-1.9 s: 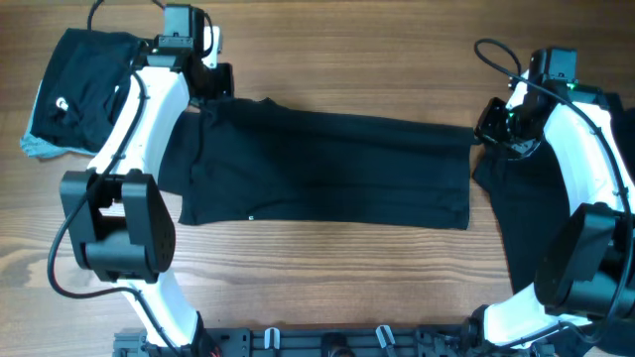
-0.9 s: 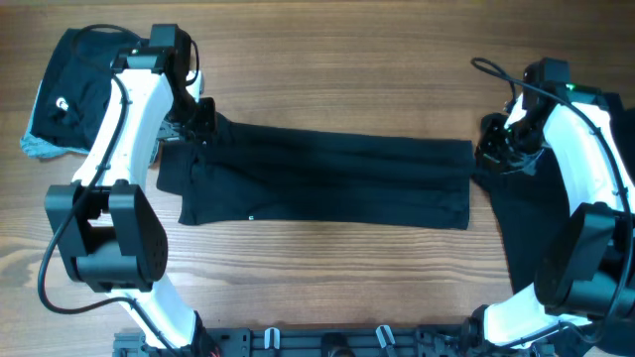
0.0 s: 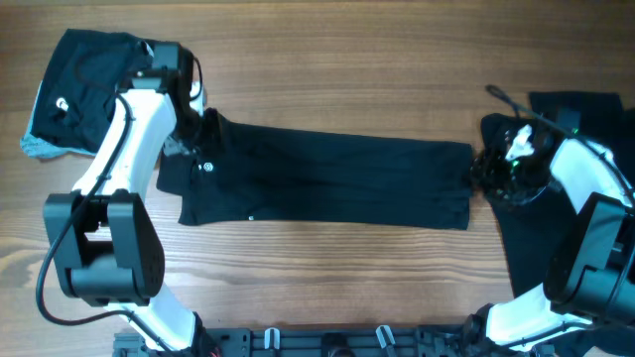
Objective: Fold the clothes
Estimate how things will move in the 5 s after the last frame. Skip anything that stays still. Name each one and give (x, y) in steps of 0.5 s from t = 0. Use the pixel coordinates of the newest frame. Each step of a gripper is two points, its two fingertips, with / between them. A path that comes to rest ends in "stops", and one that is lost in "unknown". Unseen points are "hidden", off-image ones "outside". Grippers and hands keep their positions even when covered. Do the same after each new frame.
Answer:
robot's left gripper: (204, 150)/(217, 147) (167, 174)/(173, 170) (167, 171)/(172, 168) (149, 142)/(157, 137) (148, 143)/(157, 137) (149, 143)/(160, 136) (149, 140)/(160, 134) (150, 137)/(161, 130) (206, 132)/(220, 127) (234, 133)/(249, 130) (308, 134)/(326, 139)
robot's right gripper: (462, 175)/(484, 192) (445, 177)/(465, 193) (449, 193)/(450, 193) (447, 175)/(448, 175) (345, 174)/(360, 177) (392, 183)/(392, 183) (344, 142)/(345, 144) (337, 209)/(338, 210) (367, 191)/(367, 192) (312, 178)/(312, 178) (396, 166)/(397, 166)

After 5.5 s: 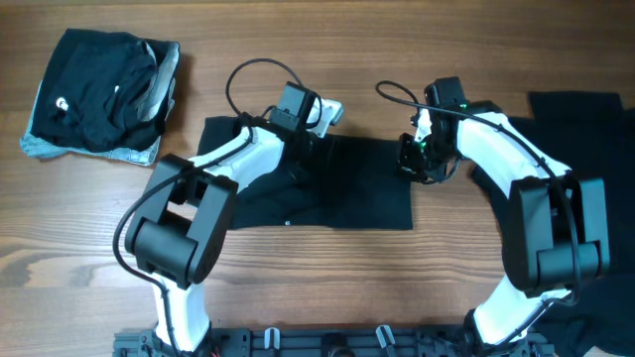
black shirt with white logo: (302, 178) (302, 178) (302, 178) (303, 178) (307, 178) (311, 178) (284, 166) (304, 170) (310, 174) stops
robot's left gripper: (337, 153)/(337, 153) (283, 134)/(306, 136) (194, 175)/(226, 160) (232, 173)/(258, 173) (214, 168)/(237, 163) (251, 179)/(254, 179) (229, 149)/(230, 149) (281, 142)/(283, 142) (325, 166)/(343, 171) (249, 100)/(265, 100) (247, 122)/(260, 119)
robot's right gripper: (396, 172)/(396, 172) (391, 170)/(402, 174) (374, 164)/(390, 166) (371, 181)/(386, 184) (371, 181)/(386, 184) (371, 181)/(386, 184) (380, 170)/(394, 172) (399, 160)/(412, 164) (399, 160)/(414, 164) (348, 156)/(368, 156) (311, 196)/(321, 196)

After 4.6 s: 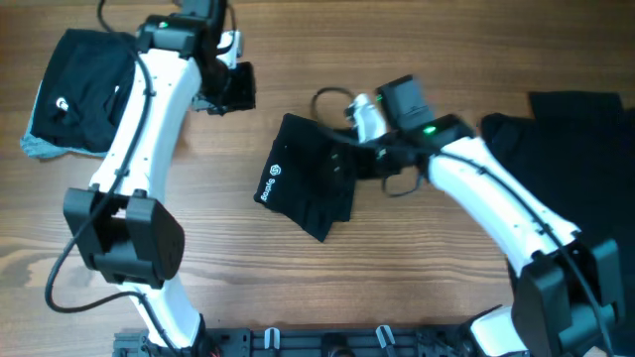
black shirt with white logo: (309, 175) (311, 175) (320, 173) (319, 171) (315, 156) (312, 147) (311, 146) (310, 145) (278, 140) (185, 56) (122, 79)
robot's left gripper: (241, 107)/(256, 105) (247, 122)/(260, 119) (245, 124)/(262, 120) (268, 180)/(274, 177) (282, 199)/(282, 199) (249, 137)/(259, 133) (231, 164)/(260, 141) (274, 164)/(294, 140) (262, 158)/(263, 157) (173, 29)/(173, 29) (80, 111)/(93, 77)
robot's right gripper: (321, 172)/(344, 170) (323, 196)/(324, 196) (374, 174)/(391, 177) (344, 198)/(349, 200) (348, 181)/(354, 182) (323, 141)/(324, 141) (325, 154)/(326, 154) (325, 154)/(326, 155) (345, 136)/(346, 137) (356, 127)/(359, 128) (358, 133)/(360, 134)

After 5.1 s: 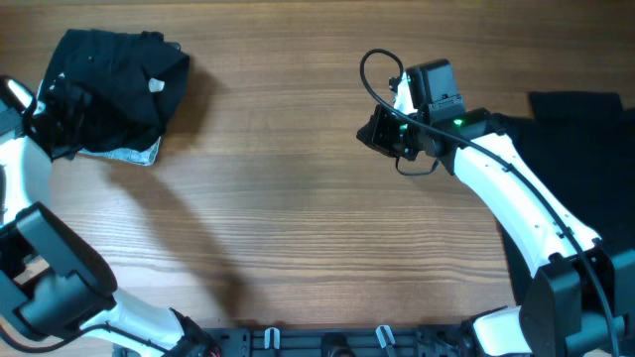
robot's left gripper: (78, 131)/(93, 90) (72, 63)/(72, 63) (93, 87)/(118, 75) (179, 61)/(238, 76) (189, 76)/(246, 91) (190, 77)/(247, 92) (190, 77)/(247, 92) (190, 77)/(247, 92) (163, 104)/(221, 110) (150, 185)/(209, 191) (171, 187)/(222, 191)
robot's right gripper: (359, 135)/(361, 136) (360, 135)/(364, 136) (374, 133)/(377, 133) (421, 140)/(485, 120) (433, 122)/(500, 110) (468, 174)/(528, 169) (462, 176)/(506, 179) (496, 173)/(464, 189) (501, 174)/(459, 189) stops

